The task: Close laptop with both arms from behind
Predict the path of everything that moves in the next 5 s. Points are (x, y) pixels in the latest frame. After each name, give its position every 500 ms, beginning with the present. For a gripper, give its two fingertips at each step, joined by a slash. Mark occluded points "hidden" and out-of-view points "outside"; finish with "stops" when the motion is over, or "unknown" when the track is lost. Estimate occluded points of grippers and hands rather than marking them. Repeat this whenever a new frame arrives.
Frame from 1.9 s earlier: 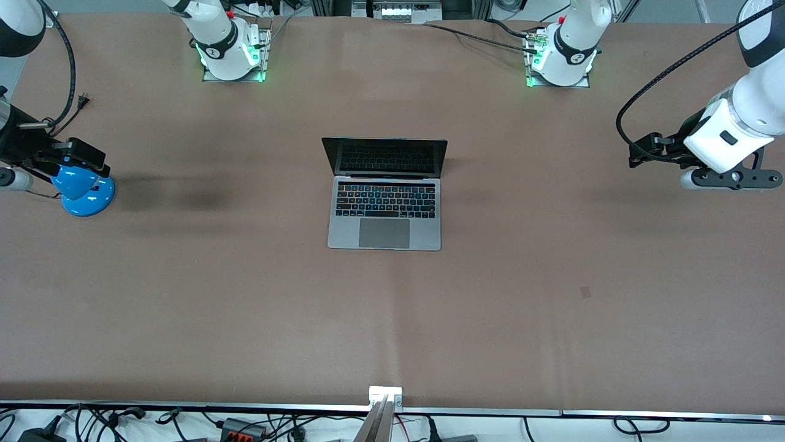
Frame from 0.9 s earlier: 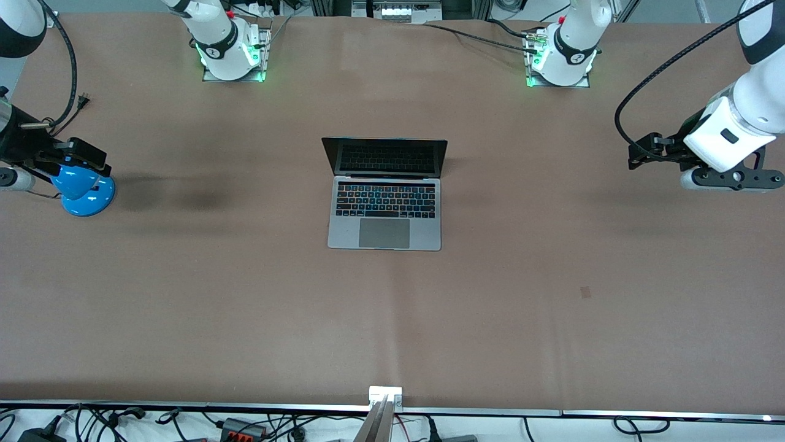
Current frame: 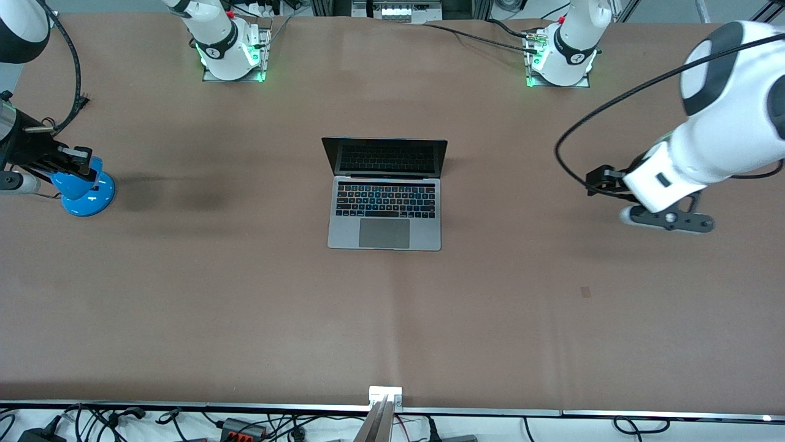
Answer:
robot's left gripper: (590, 191)/(634, 198) (571, 192)/(582, 194) (547, 173)/(548, 173) (502, 125)/(503, 125) (479, 97)/(480, 97) (473, 83)/(473, 84) (464, 81)/(465, 81) (447, 83)/(448, 83) (437, 81)/(437, 81) (419, 117)/(419, 117) (419, 140)/(420, 140)
robot's right gripper: (93, 178)/(93, 178) (93, 176)/(94, 176) (113, 172)/(113, 172) (176, 171)/(176, 171) (230, 133)/(230, 133) (281, 122)/(281, 121) (311, 116)/(311, 116) (328, 126)/(328, 126) (330, 136)/(330, 136) (328, 143)/(328, 143) (328, 148)/(329, 148)

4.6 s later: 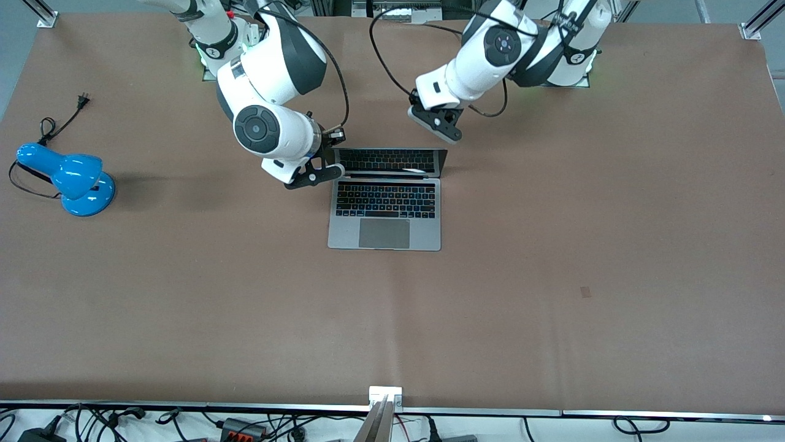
robot's left gripper: (418, 120)/(419, 121) (420, 143)/(420, 143) (415, 165)/(415, 165) (419, 190)/(419, 190) (421, 211)/(421, 212) (424, 229)/(425, 229) (425, 233)/(425, 233) (424, 236)/(425, 236) (453, 234)/(453, 234) (533, 217)/(534, 217) (591, 210)/(591, 210)
robot's right gripper: (328, 144)/(328, 144) (328, 149)/(329, 149) (327, 169)/(327, 169) (328, 192)/(328, 191) (334, 213)/(334, 213) (337, 228)/(338, 228) (340, 233)/(340, 233) (340, 235)/(341, 235) (341, 237)/(341, 237) (301, 231)/(302, 231) (286, 226)/(286, 226)

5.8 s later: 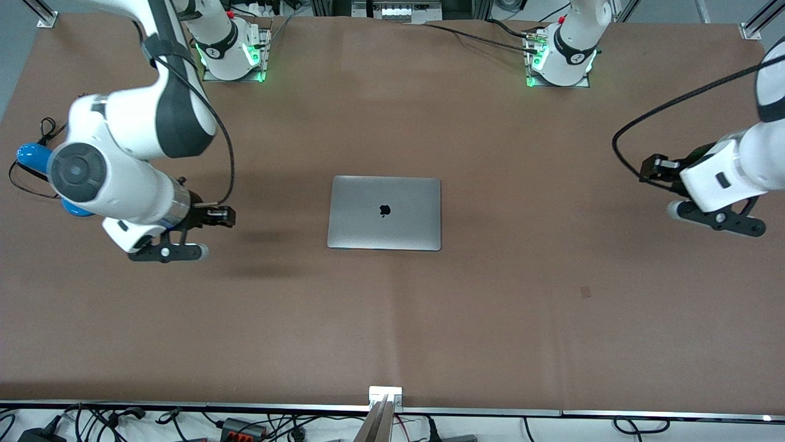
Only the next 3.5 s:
robot's left gripper: (643, 177)/(672, 185) (657, 165)/(705, 174) (650, 159)/(696, 168) (677, 150)/(728, 157) (681, 140)/(733, 146) (683, 140)/(735, 145) (685, 139)/(738, 144) (688, 136)/(741, 141)
robot's right gripper: (200, 223)/(228, 223) (149, 215)/(195, 216) (82, 219)/(127, 224) (33, 209)/(82, 212) (46, 183)/(94, 187) (51, 158)/(99, 161) (50, 154)/(99, 157) (49, 151)/(98, 154)

